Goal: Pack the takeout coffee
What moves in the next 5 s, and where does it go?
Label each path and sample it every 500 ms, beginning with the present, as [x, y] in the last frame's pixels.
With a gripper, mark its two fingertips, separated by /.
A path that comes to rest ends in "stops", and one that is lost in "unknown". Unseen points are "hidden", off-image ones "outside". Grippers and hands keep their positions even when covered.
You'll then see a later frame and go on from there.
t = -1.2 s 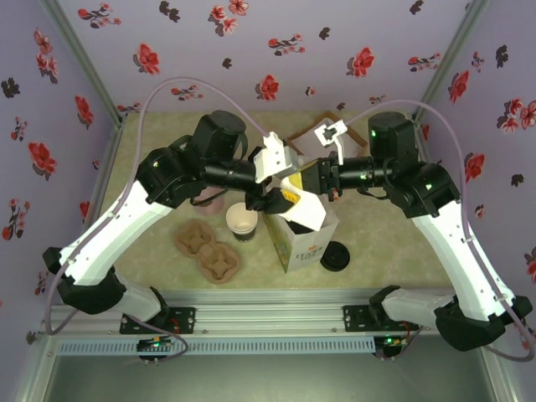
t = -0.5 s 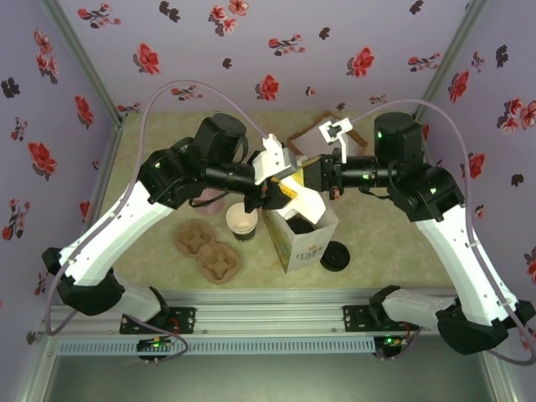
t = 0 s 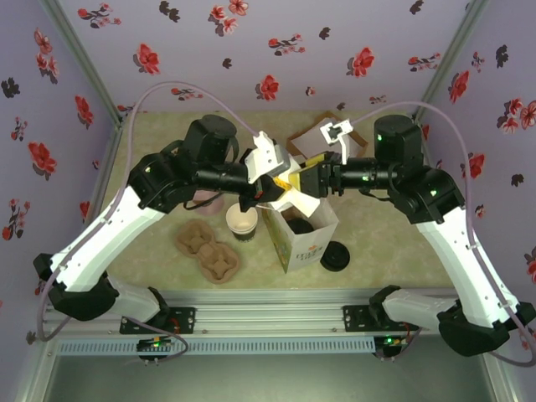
white paper napkin: [293, 186] [287, 168] [293, 162] [297, 162] [295, 169] [290, 175] [290, 181] [292, 185] [295, 190] [291, 202] [288, 204]
robot's left gripper: [289, 186]/[289, 186] [283, 166]/[283, 166] [287, 157]/[287, 157] [294, 155]/[294, 155] [293, 165]/[293, 165] [284, 171]/[284, 171] [287, 175]/[287, 175] [290, 179]/[291, 179] [286, 181]/[298, 180] [281, 178]/[311, 176] [279, 169]/[316, 169]
robot's right gripper: [291, 177]/[298, 169] [318, 168]/[347, 160] [348, 164]/[385, 163] [347, 168]/[385, 168] [347, 171]/[384, 170] [347, 172]/[384, 171] [348, 173]/[385, 172] [349, 175]/[386, 175] stops

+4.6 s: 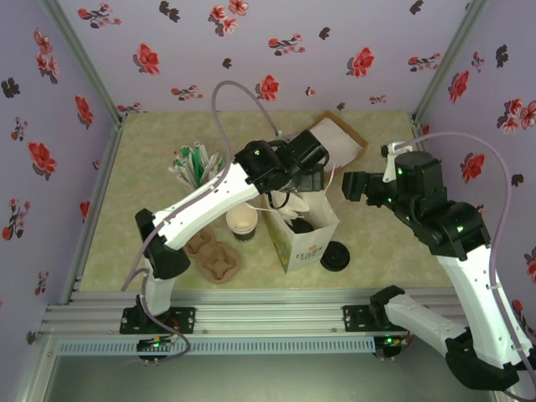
robot's left gripper: [280, 179]/[313, 177] [278, 163]/[315, 165] [258, 147]/[295, 157] [209, 147]/[246, 155] [149, 161]/[182, 152] [127, 203]/[150, 182] [125, 221]/[147, 201] [127, 214]/[151, 199] [129, 198]/[154, 186] [138, 190]/[165, 183] [147, 185]/[175, 182]
robot's right gripper: [350, 176]/[386, 177] [354, 178]/[390, 178] [365, 179]/[401, 178] [363, 182]/[398, 180] [369, 168]/[407, 173] [390, 178]/[424, 191] [389, 194]/[419, 210] [385, 200]/[413, 215] [380, 197]/[407, 210] [368, 184]/[396, 193] [362, 184]/[390, 190]

